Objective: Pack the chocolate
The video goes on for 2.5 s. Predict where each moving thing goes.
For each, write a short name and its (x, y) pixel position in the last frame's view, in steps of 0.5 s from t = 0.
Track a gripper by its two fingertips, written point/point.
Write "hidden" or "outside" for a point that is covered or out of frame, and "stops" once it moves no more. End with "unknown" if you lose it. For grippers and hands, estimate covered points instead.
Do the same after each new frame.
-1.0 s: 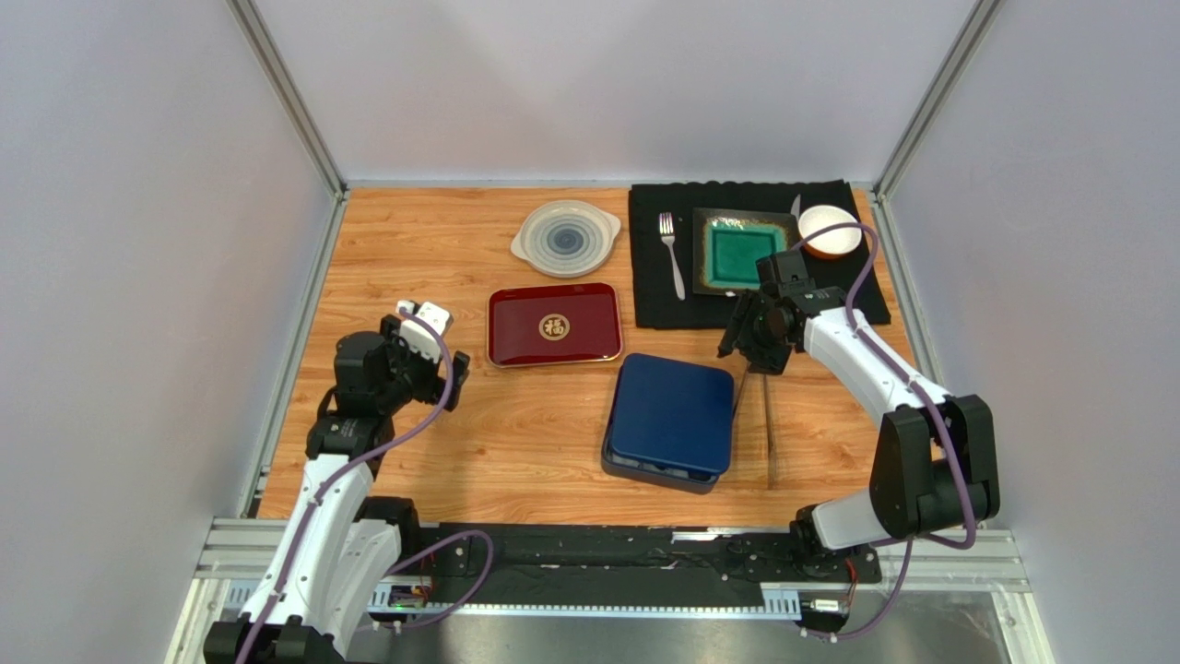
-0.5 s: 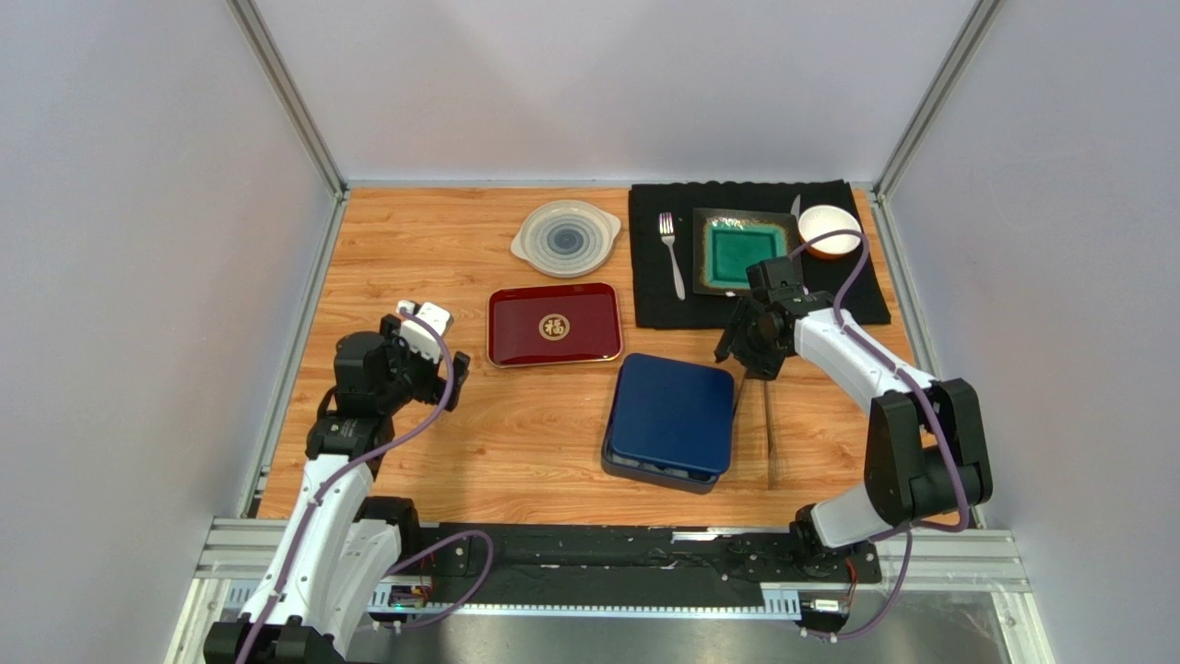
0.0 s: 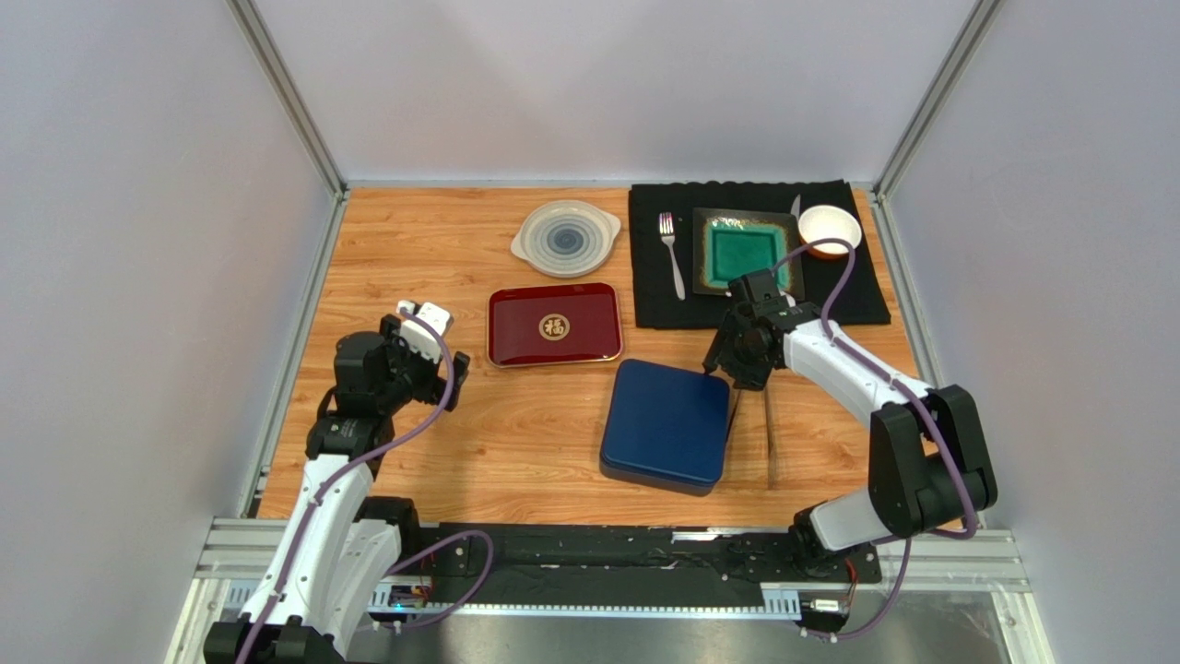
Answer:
blue square tin lid: (667, 421) (664, 424) (664, 424) (661, 424) (650, 423) (634, 424)
blue square tin base: (664, 433) (662, 435) (662, 435) (659, 435) (650, 434) (636, 435)
robot's right gripper: (707, 370)/(733, 382) (704, 372)/(729, 384) (732, 367)/(749, 376) (740, 408)/(750, 414) (713, 408)/(723, 413) (692, 387)/(704, 392)

